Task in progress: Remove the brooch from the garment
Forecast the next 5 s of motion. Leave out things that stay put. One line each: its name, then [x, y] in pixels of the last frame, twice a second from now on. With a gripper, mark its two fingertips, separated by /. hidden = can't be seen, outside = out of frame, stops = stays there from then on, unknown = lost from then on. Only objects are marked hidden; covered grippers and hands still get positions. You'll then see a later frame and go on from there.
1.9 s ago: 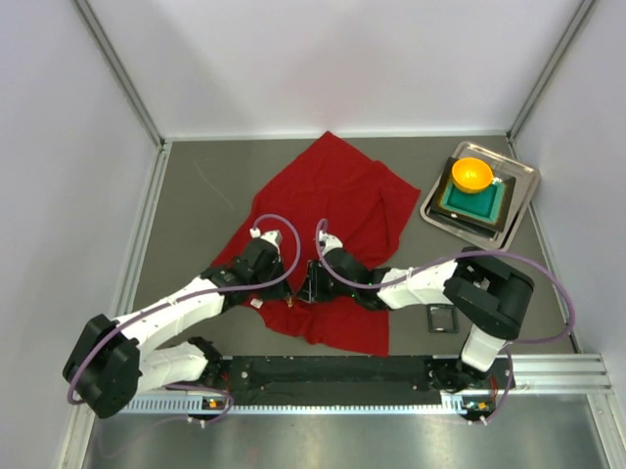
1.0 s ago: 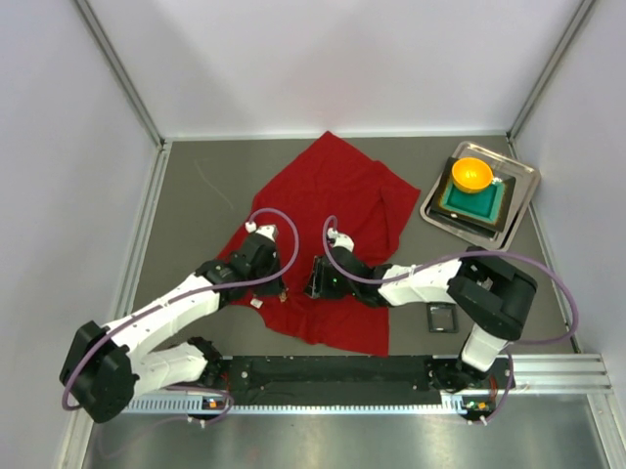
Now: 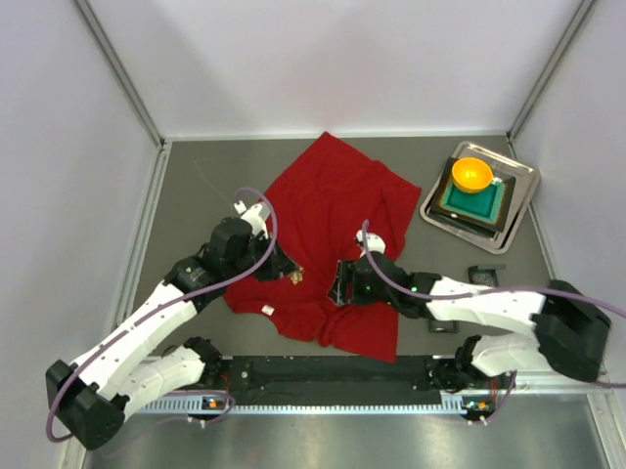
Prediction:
small gold and pink brooch: [296, 277] [312, 266] [328, 255] [330, 254] [329, 256] [327, 258] [326, 260] [322, 263] [320, 262] [319, 254] [319, 254]
left gripper: [294, 275]/[298, 271] [310, 263]/[313, 258] [326, 251]/[328, 246] [328, 250]/[330, 245] [328, 252]/[330, 247] [326, 254]/[328, 250] [326, 256]/[328, 251] [321, 260]/[323, 255] [317, 260]/[319, 255] [316, 252]/[318, 248] [315, 253]/[318, 249]
right gripper: [329, 295]/[338, 305] [334, 279]/[336, 290] [340, 262]/[334, 275] [338, 256]/[331, 267] [336, 254]/[330, 262] [334, 254]/[329, 261] [332, 255]/[327, 261] [330, 259]/[327, 264] [343, 269]/[340, 275] [343, 261]/[334, 276] [337, 254]/[328, 270]

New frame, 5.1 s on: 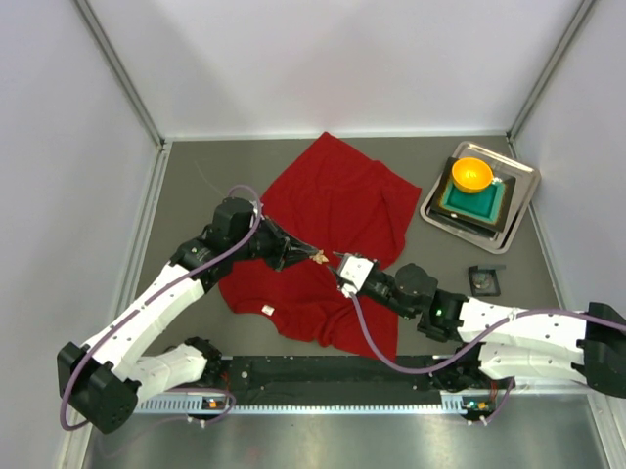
small gold and pink brooch: [319, 257] [319, 257] [319, 256] [343, 266] [362, 282] [359, 287] [357, 291] [358, 295] [378, 298] [409, 316] [439, 311]
left gripper: [315, 256]/[318, 252] [315, 256]/[318, 252] [315, 255]/[318, 251] [331, 261]/[333, 257] [348, 275]/[349, 271] [350, 282]/[351, 278] [351, 287]/[353, 283] [355, 292]/[357, 288] [373, 297]/[375, 292] [404, 317]/[406, 312] [432, 312]/[433, 308]
right gripper: [334, 253]/[327, 267] [325, 256]/[323, 263] [325, 255]/[322, 261] [349, 266]/[346, 272] [369, 283]/[366, 287] [366, 288]/[364, 293] [364, 292]/[362, 297] [369, 289]/[368, 295] [413, 249]/[423, 264] [434, 237]/[447, 253] [435, 244]/[453, 262]

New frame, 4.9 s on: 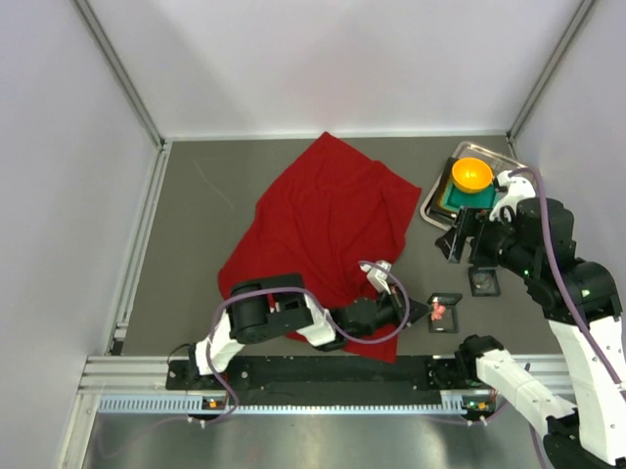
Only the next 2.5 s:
small gold and pink brooch: [437, 311] [449, 317] [448, 318] [446, 319] stops
left gripper: [430, 312]/[431, 308] [443, 318]/[444, 313] [442, 319]/[443, 313] [440, 320]/[440, 314] [435, 320]/[438, 313] [431, 319]/[435, 312]
right gripper: [435, 243]/[453, 262] [435, 246]/[454, 267] [434, 248]/[453, 269] [432, 251]/[452, 272] [433, 254]/[452, 275] [434, 256]/[452, 277]

